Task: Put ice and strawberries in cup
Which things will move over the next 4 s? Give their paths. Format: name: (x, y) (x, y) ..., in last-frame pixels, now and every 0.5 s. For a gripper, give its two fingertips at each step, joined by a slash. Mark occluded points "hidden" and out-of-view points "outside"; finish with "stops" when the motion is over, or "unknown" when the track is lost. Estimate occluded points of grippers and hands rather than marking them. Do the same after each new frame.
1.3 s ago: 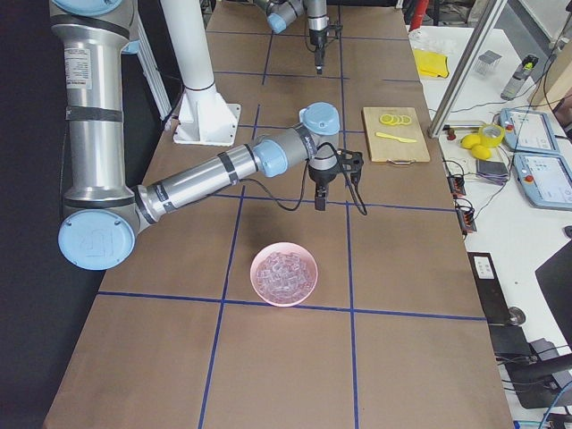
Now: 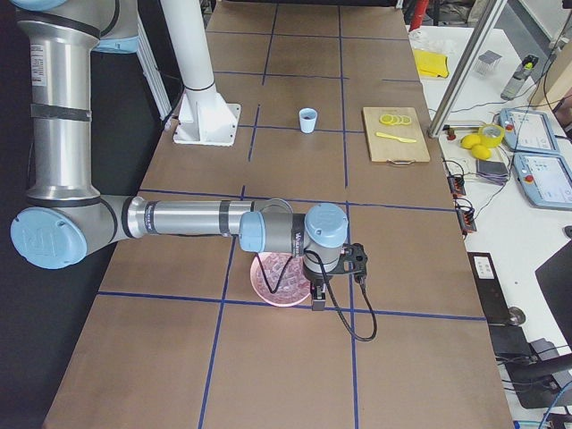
right gripper: (318, 310)/(318, 306) (320, 310)/(320, 306) (322, 310)/(322, 305) (324, 308)/(324, 304) (326, 304)/(325, 299) (327, 299)/(327, 294) (329, 294)/(328, 289) stops

